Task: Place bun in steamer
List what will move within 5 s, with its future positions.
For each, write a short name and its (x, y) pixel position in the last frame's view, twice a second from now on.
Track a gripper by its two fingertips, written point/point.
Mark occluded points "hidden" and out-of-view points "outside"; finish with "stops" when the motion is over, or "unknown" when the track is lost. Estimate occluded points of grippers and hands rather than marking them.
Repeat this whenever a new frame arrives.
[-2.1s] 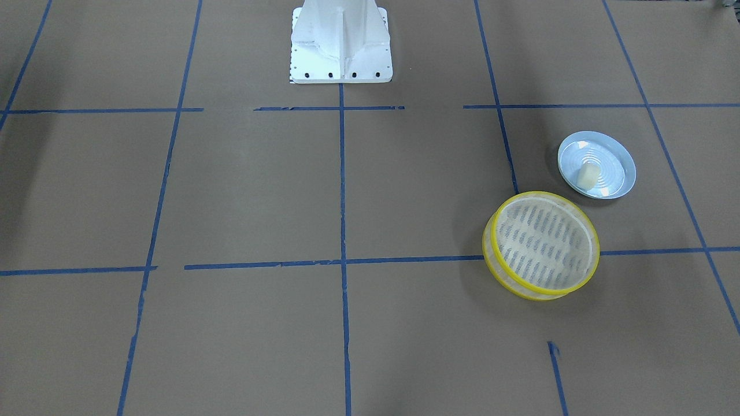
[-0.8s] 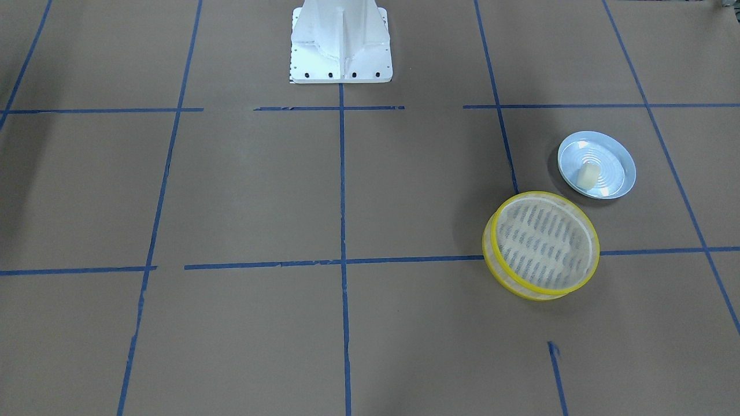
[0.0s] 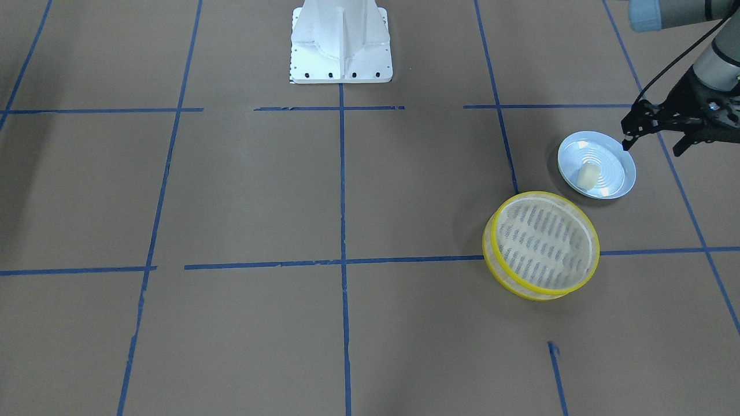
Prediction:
small white bun: (589, 176) (589, 176) (589, 176) (589, 176) (589, 176) (589, 176) (589, 176) (589, 177) (589, 177) (593, 172) (604, 161)
robot's left gripper: (672, 153)/(624, 149) (641, 164)/(599, 162) (632, 173)/(593, 171) (622, 173)/(584, 170) (613, 172)/(576, 169) (612, 174)/(575, 169) (608, 175)/(577, 171) (599, 176)/(582, 174) (595, 175)/(585, 174) (599, 169)/(589, 166) (611, 153)/(602, 151)

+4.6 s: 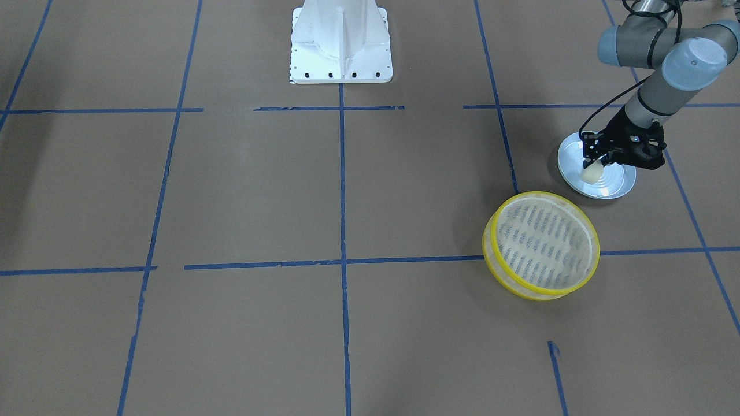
small white bun: (593, 171) (606, 159) (598, 174) (579, 205) (567, 224) hidden hidden (534, 236) stops
robot's left gripper: (601, 166)/(590, 163) (613, 152)/(605, 150) (629, 154)/(619, 152) (602, 190)/(591, 189) (560, 230)/(550, 228) (552, 234)/(542, 233) (549, 232)/(536, 230) (565, 233)/(525, 225) (611, 214)/(562, 206) outside/(730, 181) outside

